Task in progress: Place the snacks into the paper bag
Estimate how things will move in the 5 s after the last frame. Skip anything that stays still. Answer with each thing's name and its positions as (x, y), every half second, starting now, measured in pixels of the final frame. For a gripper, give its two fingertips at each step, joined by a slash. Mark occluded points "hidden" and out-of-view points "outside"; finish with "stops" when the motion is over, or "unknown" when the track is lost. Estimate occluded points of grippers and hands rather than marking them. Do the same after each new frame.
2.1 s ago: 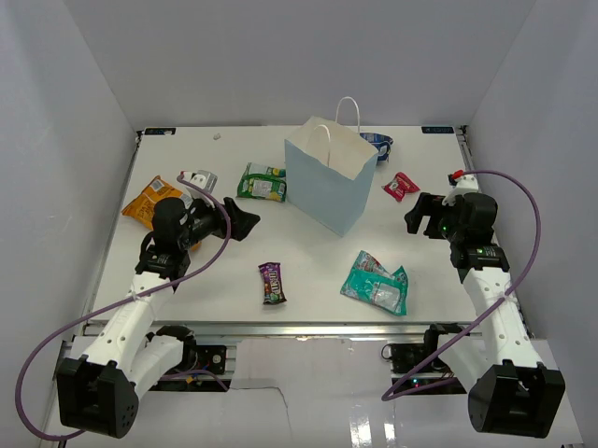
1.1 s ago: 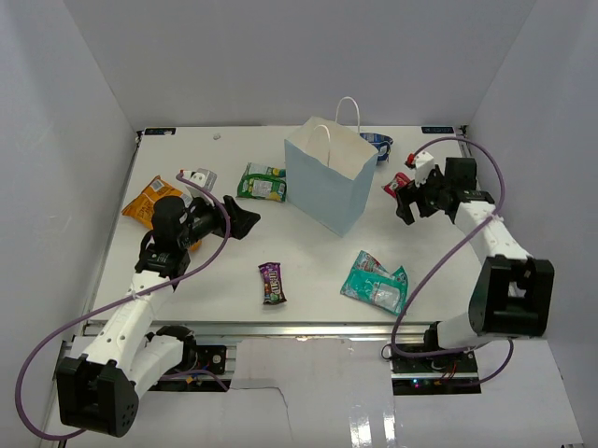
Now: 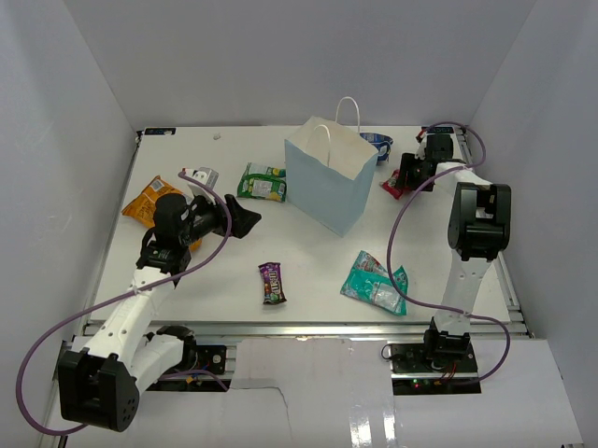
small red snack packet: (397, 185) (403, 182) (408, 175) (370, 143) (339, 149) (335, 167) hidden hidden hidden hidden hidden
purple candy packet: (272, 283) (272, 283) (272, 283) (272, 283) (272, 283) (272, 283) (272, 283) (272, 283) (274, 283) (285, 279) (322, 264)
robot's left gripper: (237, 208)/(259, 214) (238, 208)/(260, 215) (241, 210)/(262, 218) (242, 210)/(262, 218) (242, 211)/(262, 218) (243, 212)/(263, 219) (249, 237)/(268, 232) (252, 284)/(275, 277) (258, 285)/(275, 280) (277, 277)/(280, 276) (323, 262)/(326, 263)
robot's right gripper: (397, 186)/(412, 188) (407, 184)/(407, 184) (413, 182)/(414, 182) (377, 145)/(377, 145) (351, 149)/(351, 148) (344, 164)/(358, 149) (380, 209)/(398, 189) (380, 243)/(396, 228) (381, 242)/(396, 227) (376, 245)/(389, 228) (366, 253)/(374, 236)

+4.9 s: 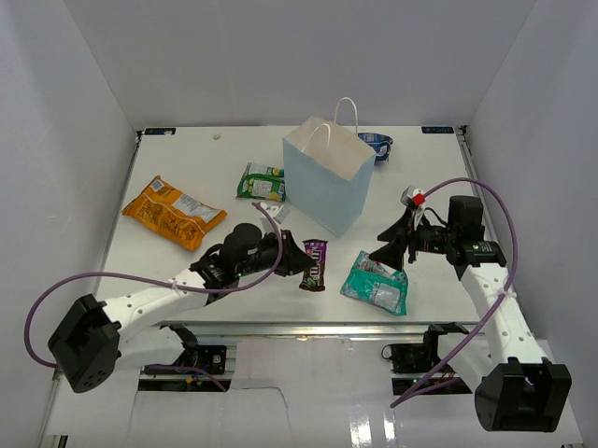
purple candy packet: (314, 265) (354, 259) (363, 257) (366, 252) (372, 205) (365, 146) hidden hidden hidden hidden hidden
robot's left gripper: (313, 261)/(315, 262) (355, 254)/(357, 256) (364, 252)/(367, 254) (365, 252)/(368, 254) (329, 227)/(346, 246) (263, 244)/(290, 263) (256, 241)/(284, 258) (252, 234)/(281, 241) (241, 224)/(258, 205) (243, 209)/(254, 187) (243, 197)/(253, 180)
robot's right gripper: (369, 254)/(376, 237) (361, 244)/(371, 229) (361, 239)/(370, 227) (363, 236)/(365, 234) (371, 194)/(372, 191) (367, 109)/(370, 107) (337, 132)/(349, 123) (379, 149)/(399, 132) (378, 238)/(391, 227) stops

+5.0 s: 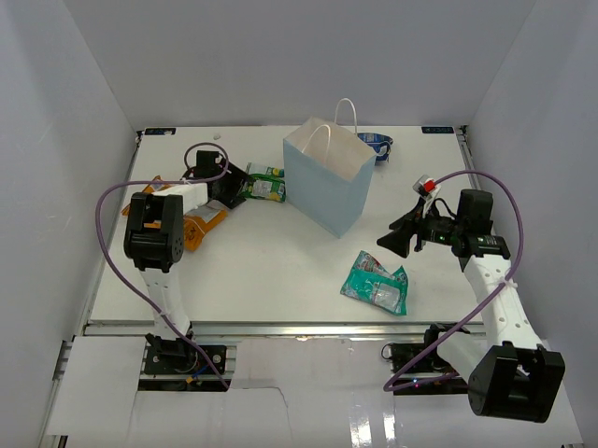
green snack packet: (263, 183) (265, 179) (264, 184) (258, 188) (259, 210) (271, 233) (278, 239) (278, 239) (280, 241) (326, 153) (351, 111)
robot's left gripper: (243, 198)/(253, 180) (247, 188)/(250, 184) (247, 190)/(247, 190) (240, 185)/(240, 184) (239, 209)/(239, 208) (251, 223)/(251, 223) (260, 230)/(260, 230) (260, 230)/(261, 230) (244, 218)/(259, 208) (225, 218)/(248, 223) (225, 222)/(249, 228)
robot's right gripper: (377, 240)/(388, 226) (376, 240)/(387, 226) (376, 243)/(386, 228) (375, 246)/(384, 230) (364, 261)/(370, 236) (314, 273)/(317, 244) (267, 252)/(278, 226) (274, 248)/(279, 239) (284, 243)/(285, 238) (336, 160)/(339, 154) (362, 111)/(366, 107)

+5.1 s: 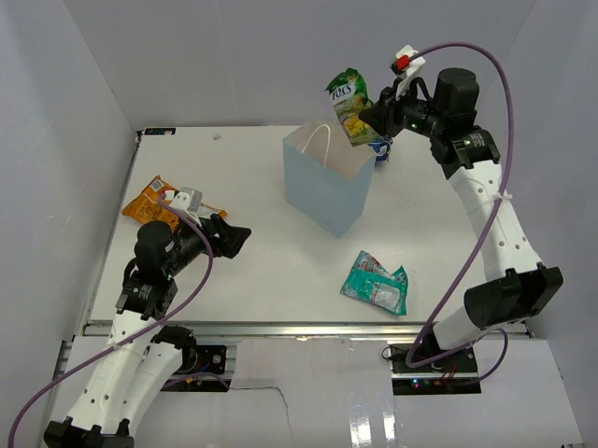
green snack packet: (353, 106) (344, 143) hidden hidden hidden hidden hidden hidden hidden hidden hidden
teal snack packet: (376, 284) (376, 284) (376, 284) (376, 284) (376, 282) (376, 270) (374, 222) (366, 141) (347, 119) (331, 143) (327, 172)
robot's left gripper: (225, 222)/(249, 229) (226, 223)/(250, 230) (242, 234)/(262, 243) (250, 246)/(267, 252) (249, 246)/(266, 251) stops
robot's right gripper: (360, 114)/(364, 111) (346, 149)/(358, 140) (385, 161)/(408, 140) (381, 281)/(392, 256) (375, 284)/(383, 266) (378, 276)/(379, 275) (382, 218)/(382, 217) (376, 134)/(377, 133) (354, 112)/(355, 112) (338, 135)/(342, 132) (348, 136)/(367, 124)

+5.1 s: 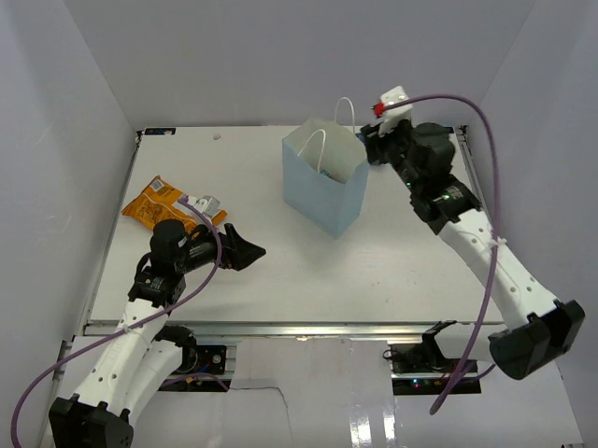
dark blue chip bag: (372, 147) (372, 147) (372, 147) (372, 148) (379, 138) (405, 92) (398, 84) (369, 112) (352, 136) (335, 161) (333, 163)
robot's left gripper: (246, 243)/(264, 249) (246, 242)/(264, 247) (244, 242)/(264, 247) (242, 241)/(262, 245) (241, 240)/(262, 243) (241, 238)/(262, 243) (241, 236)/(261, 243) (241, 236)/(261, 243) (241, 236)/(261, 243) (219, 238)/(243, 230) (163, 227)/(179, 202)
robot's right gripper: (363, 132)/(383, 121) (406, 157)/(423, 154) (381, 155)/(397, 162) (380, 144)/(389, 155) (382, 150)/(382, 150) (429, 77)/(429, 77) (407, 77)/(407, 77) (369, 109)/(369, 109) (332, 143)/(345, 131) (361, 177)/(386, 148) (358, 261)/(370, 236)

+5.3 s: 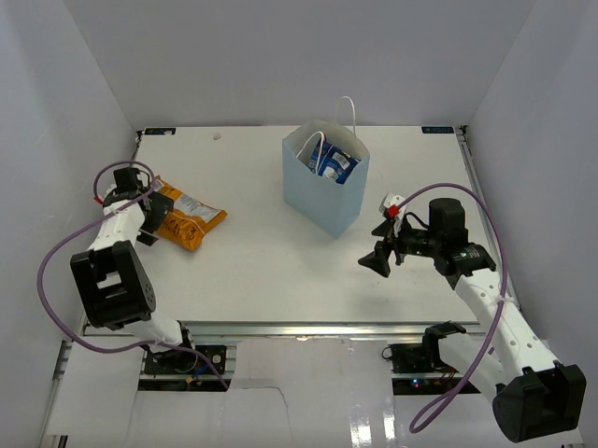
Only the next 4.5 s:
orange chip bag: (174, 213) (180, 214) (205, 216) (259, 226) (306, 257) (345, 271) (348, 271) (358, 225) (371, 147) (362, 102)
robot's left gripper: (155, 237)/(169, 212) (172, 225)/(173, 224) (208, 205)/(208, 205) (259, 229)/(259, 229) (299, 265)/(299, 265) (335, 275)/(335, 275) (339, 277)/(339, 277) (331, 257)/(338, 276) (275, 236)/(295, 259) (256, 247)/(279, 266)
robot's right gripper: (358, 260)/(370, 233) (358, 259)/(371, 232) (357, 268)/(363, 236) (353, 232)/(359, 200) (332, 223)/(343, 217) (333, 237)/(340, 232) (337, 238)/(337, 236) (350, 220)/(350, 220) (374, 114)/(374, 114) (364, 67)/(364, 67)

